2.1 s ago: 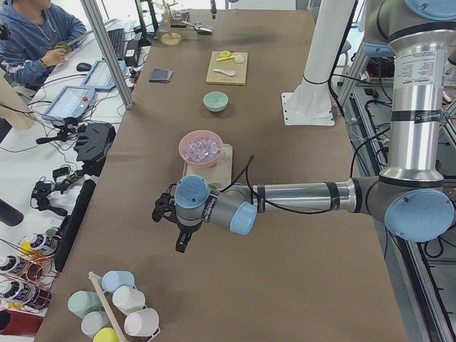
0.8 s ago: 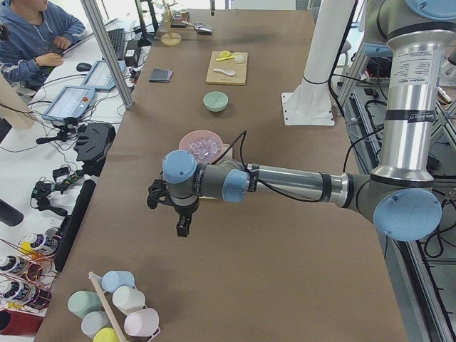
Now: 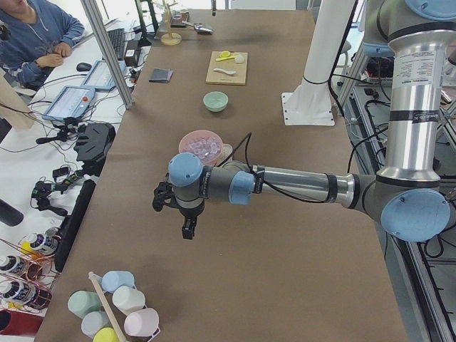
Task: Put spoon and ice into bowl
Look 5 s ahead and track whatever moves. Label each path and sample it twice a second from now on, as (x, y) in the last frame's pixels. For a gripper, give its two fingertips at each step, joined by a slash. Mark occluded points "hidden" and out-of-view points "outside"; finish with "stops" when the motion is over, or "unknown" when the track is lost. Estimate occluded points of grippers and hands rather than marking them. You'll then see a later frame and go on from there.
robot's left gripper: (191, 234)/(197, 210) (192, 232)/(197, 207) (192, 228)/(197, 204) (194, 229)/(199, 205) (193, 221)/(197, 198) (187, 184)/(191, 163) (188, 151)/(191, 133) (190, 147)/(194, 130) stops
robot's right gripper: (215, 14)/(214, 8) (216, 15)/(215, 9) (217, 16)/(215, 10) (220, 14)/(218, 9) (220, 14)/(218, 8) (219, 26)/(218, 21) (221, 54)/(222, 47) (225, 69)/(227, 63) (222, 73)/(224, 68) stops

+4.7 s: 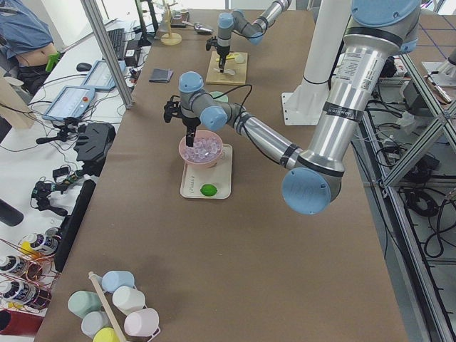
white spoon: (225, 72) (221, 78) (217, 83) hidden hidden hidden (214, 98) (214, 98) (214, 98) hidden hidden
clear ice cube: (204, 155) (204, 155) (204, 155) (204, 155) (204, 155) (204, 155) (204, 155) (204, 155) (204, 153) (204, 146) (203, 140)
robot's left gripper: (191, 146)/(194, 129) (191, 146)/(194, 130) (191, 148)/(195, 132) (195, 148)/(198, 133) (199, 150)/(203, 136) (202, 153)/(205, 140) (204, 153)/(207, 143) (205, 154)/(207, 145) (206, 155)/(209, 148) (207, 153)/(208, 150) (206, 143)/(207, 140)
robot's right gripper: (223, 71)/(223, 69) (218, 72)/(219, 71) (212, 84)/(212, 84) (211, 93)/(212, 92) (208, 92)/(211, 90) (204, 77)/(210, 71) (205, 55)/(209, 49) (209, 40)/(210, 34) (211, 34)/(212, 29) stops

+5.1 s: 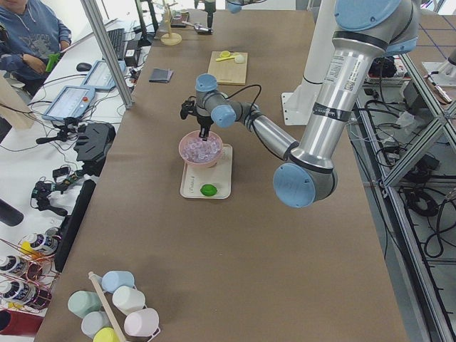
clear ice cube: (203, 139) (204, 117) (209, 108) (216, 101) hidden hidden hidden (215, 105) stops
robot's left gripper: (205, 140)/(206, 137) (205, 119)/(205, 115) (213, 103)/(213, 100) (216, 99)/(216, 95) (211, 115)/(213, 103) (191, 139)/(198, 126) (184, 180)/(194, 163) (192, 214)/(201, 195) (192, 226)/(201, 204) (190, 229)/(199, 207) (186, 225)/(196, 203)
robot's right gripper: (211, 31)/(212, 25) (213, 26)/(213, 20) (216, 23)/(215, 17) (216, 23)/(216, 17) (215, 23)/(215, 17) (214, 23)/(213, 18) (213, 23)/(212, 17) (213, 21)/(212, 15) (213, 18)/(212, 13) stops

